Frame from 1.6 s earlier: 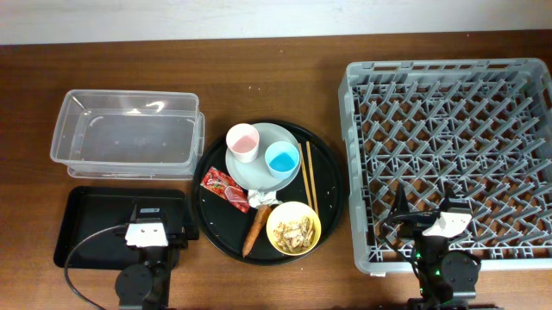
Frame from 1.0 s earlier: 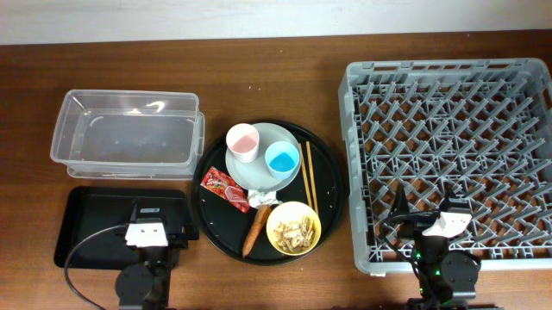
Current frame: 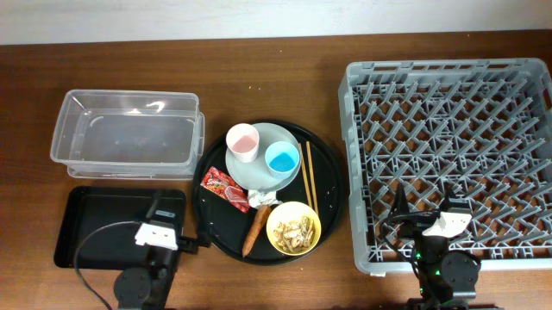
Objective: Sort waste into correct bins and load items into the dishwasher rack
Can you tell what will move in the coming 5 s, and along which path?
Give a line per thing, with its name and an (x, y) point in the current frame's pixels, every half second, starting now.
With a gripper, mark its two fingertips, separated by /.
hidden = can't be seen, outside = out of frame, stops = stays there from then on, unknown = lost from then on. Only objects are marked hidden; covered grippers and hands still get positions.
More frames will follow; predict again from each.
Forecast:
robot's left gripper: (162, 191)/(207, 200) (166, 176)/(215, 200) (222, 169)/(223, 170) (274, 189)/(276, 190) (247, 189)/(266, 194) (244, 198)/(265, 202) (246, 195)/(267, 198) (242, 188)/(263, 191) (252, 197)/(256, 197) (205, 140)/(205, 140) (138, 148)/(155, 138)

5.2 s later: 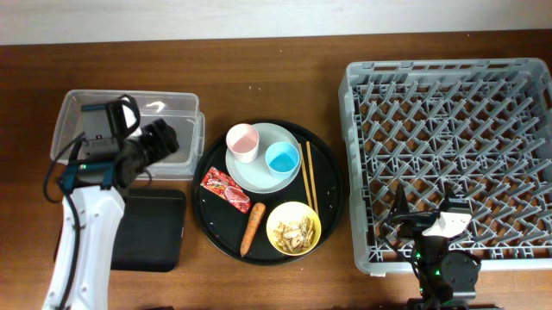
red wrapper: (225, 189) (225, 189) (225, 189) hidden hidden hidden hidden hidden (197, 137) (124, 119) (147, 129)
robot's left gripper: (146, 146)/(174, 132) (223, 196)/(249, 193) (232, 191)/(240, 188) (226, 210)/(247, 200) (235, 207)/(252, 199) (242, 206)/(245, 204) (230, 210)/(257, 198) (241, 204)/(241, 204) (217, 170)/(217, 170) (158, 145)/(165, 135) (207, 165)/(221, 157)

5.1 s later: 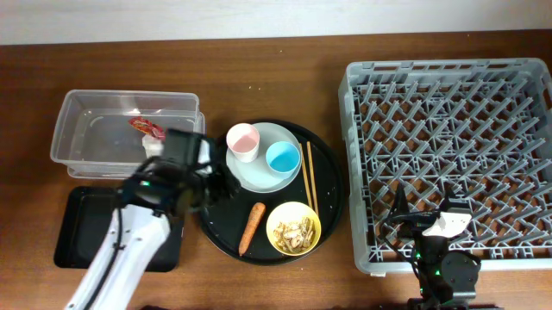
carrot: (251, 228) (251, 228) (251, 228) (252, 226) (152, 225) (116, 243) (113, 248) stops
yellow bowl: (293, 228) (293, 228) (293, 228) (293, 228) (293, 228) (293, 228) (293, 228) (293, 228) (268, 218) (239, 196) (229, 184)
food scraps and rice: (294, 234) (294, 234) (294, 234) (294, 234) (294, 234) (294, 234) (294, 234) (294, 234) (269, 223) (240, 199) (229, 188)
grey plate: (263, 158) (263, 158) (263, 158) (263, 158) (263, 158) (263, 158) (263, 158) (263, 158) (272, 157) (292, 170) (302, 179)
pink cup: (242, 142) (242, 142) (242, 142) (242, 142) (242, 142) (242, 142) (242, 142) (242, 142) (254, 137) (289, 144) (309, 151)
blue cup: (282, 159) (282, 159) (282, 159) (282, 159) (282, 159) (282, 159) (282, 159) (282, 159) (288, 163) (292, 179) (293, 189)
wooden chopstick: (306, 189) (306, 189) (306, 189) (306, 189) (306, 189) (306, 189) (306, 189) (306, 189) (306, 198) (287, 217) (275, 226)
wooden chopstick: (313, 188) (313, 188) (313, 188) (313, 188) (313, 188) (313, 188) (313, 188) (313, 188) (313, 198) (292, 220) (278, 232)
robot's left gripper: (222, 189)/(237, 183) (239, 219)/(258, 220) (246, 223)/(263, 226) (251, 228)/(257, 229) (138, 203)/(144, 199) (118, 240)/(136, 216) (249, 196)/(268, 197) (269, 213)/(287, 217) (259, 214)/(260, 215) (201, 202)/(218, 203) (229, 185)/(246, 188)

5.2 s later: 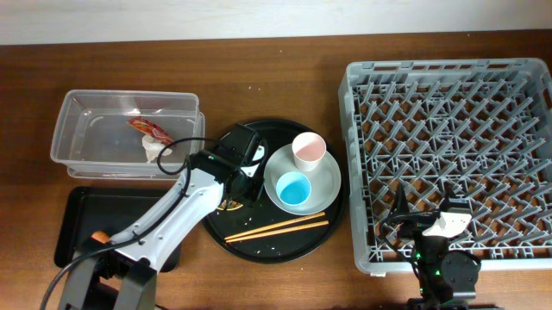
yellow bowl: (229, 184) (229, 184) (222, 184) (199, 182) (149, 188) (125, 201) (122, 190) (123, 190) (120, 190) hidden hidden
food scraps and rice: (229, 188) (229, 188) (221, 188) (198, 187) (150, 204) (128, 236) (132, 226) stops
robot's left gripper: (238, 186)/(255, 193) (245, 192)/(259, 198) (252, 193)/(252, 193) (229, 180)/(229, 180) (157, 175)/(157, 175) (124, 195)/(124, 195) (116, 186)/(116, 186) (116, 185)/(116, 185) (116, 187)/(116, 187) (120, 187)/(120, 187) (197, 179)/(197, 179)

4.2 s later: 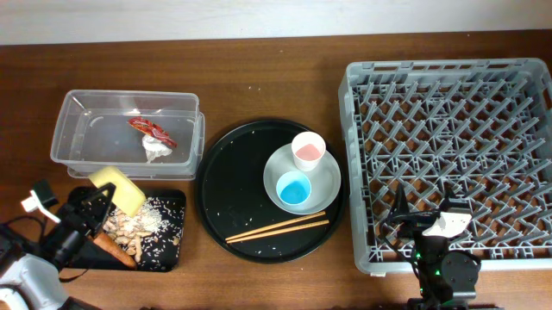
yellow bowl: (118, 190) hidden hidden hidden hidden hidden (246, 206) (244, 204) stops
grey plate: (302, 179) (302, 179) (302, 179) (302, 179) (298, 170) (295, 161) (291, 153) (282, 150) stops
pink cup: (309, 151) (309, 151) (309, 151) (309, 151) (300, 143) (290, 135) (280, 129) (266, 128) (258, 127) stops
blue cup: (293, 189) (293, 189) (293, 189) (293, 189) (295, 180) (298, 172) (299, 164) (295, 158) stops
wooden chopstick: (275, 226) (275, 226) (275, 226) (275, 226) (286, 220) (296, 213) (305, 206) (309, 196) (311, 190) stops
wooden chopstick: (278, 232) (278, 232) (278, 232) (278, 232) (289, 224) (301, 216) (311, 207) (315, 197) (317, 190) stops
robot's left gripper: (114, 185)/(114, 185) (153, 184)/(153, 184) (226, 180)/(226, 180) (248, 187)/(248, 187) (252, 187)/(252, 187) (256, 198)/(258, 198) (278, 214)/(280, 214) (260, 214)/(271, 218) (265, 171)/(295, 180) (281, 158)/(298, 162) (283, 158)/(293, 160)

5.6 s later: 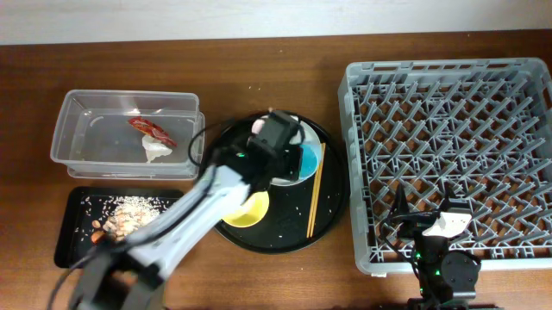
blue cup: (301, 161) (288, 140) (292, 143) (300, 152) (309, 160) (310, 163) (331, 164) (356, 165) (381, 166) (396, 174) (399, 183)
robot's left gripper: (290, 157)/(290, 157) (266, 133)/(266, 133) (285, 147)/(285, 147) (297, 159)/(297, 159) (298, 161)/(298, 161) (298, 161)/(298, 161) (298, 161)/(298, 162) (265, 134)/(269, 135) (245, 154)/(254, 151) (255, 165)/(267, 164) (254, 164)/(266, 164)
robot's right gripper: (400, 186)/(444, 188) (372, 210)/(411, 195) (346, 195)/(361, 181) (332, 177)/(334, 159) (325, 177)/(321, 159) (321, 181)/(315, 159) (314, 175)/(310, 156) (311, 165)/(316, 152) (371, 169)/(389, 168) (397, 182)/(418, 183) (393, 184)/(413, 186)

